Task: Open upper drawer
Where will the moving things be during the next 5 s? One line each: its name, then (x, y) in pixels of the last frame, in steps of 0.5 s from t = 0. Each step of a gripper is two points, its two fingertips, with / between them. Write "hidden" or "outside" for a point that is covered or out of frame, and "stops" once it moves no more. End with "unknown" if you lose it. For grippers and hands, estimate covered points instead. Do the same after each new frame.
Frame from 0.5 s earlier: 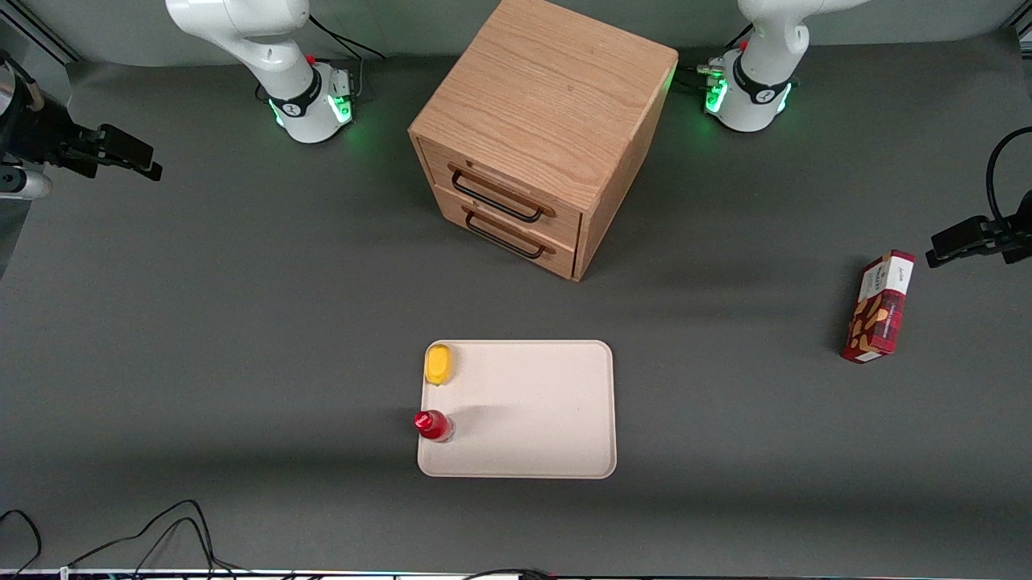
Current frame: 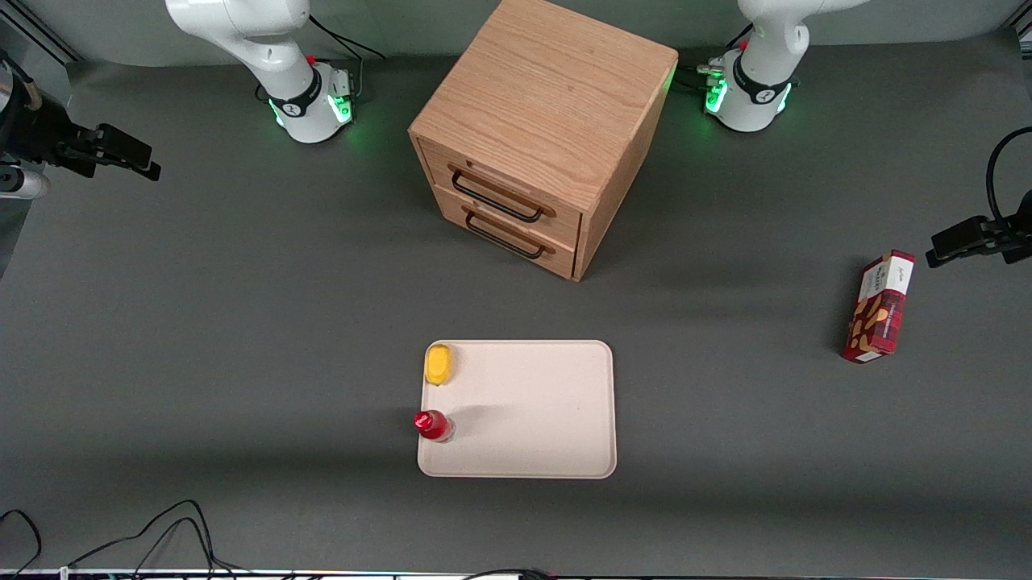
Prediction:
wooden upper drawer with black handle: (532, 137) (532, 137) (532, 137) (532, 137) (532, 137) (532, 137) (531, 140) (512, 172) (494, 203) (479, 230) (471, 242)
gripper: (97, 173)/(157, 175) (124, 165)/(185, 157) (252, 208)/(289, 162) (409, 220)/(430, 168) (464, 238)/(485, 191) (478, 239)/(499, 194) (476, 245)/(497, 202) (455, 283)/(479, 241) (432, 310)/(458, 270) (411, 338)/(437, 299) (388, 356)/(414, 316)

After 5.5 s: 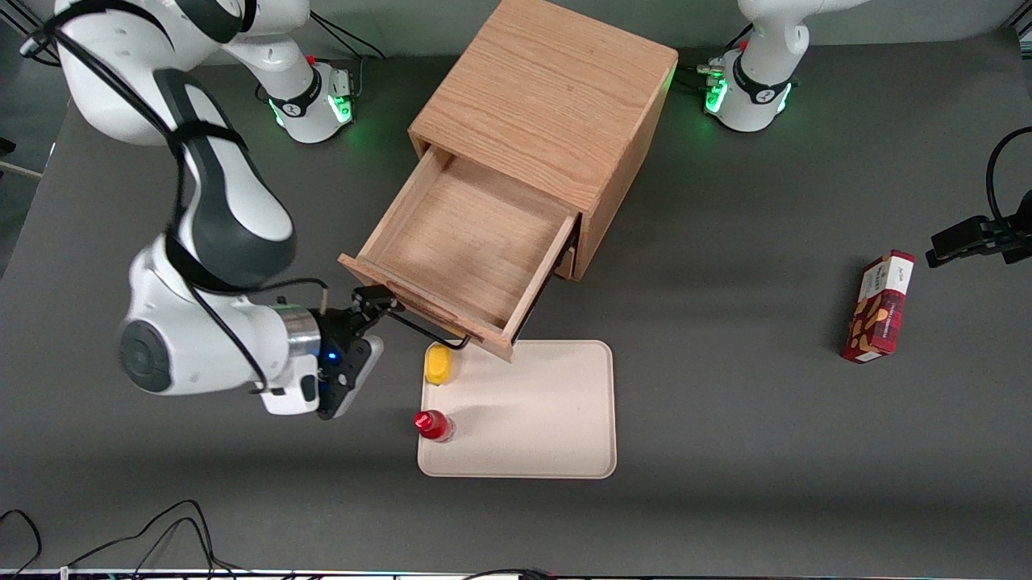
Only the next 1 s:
gripper: (374, 351)/(401, 307) (254, 258)/(306, 216) (93, 174)/(159, 165)

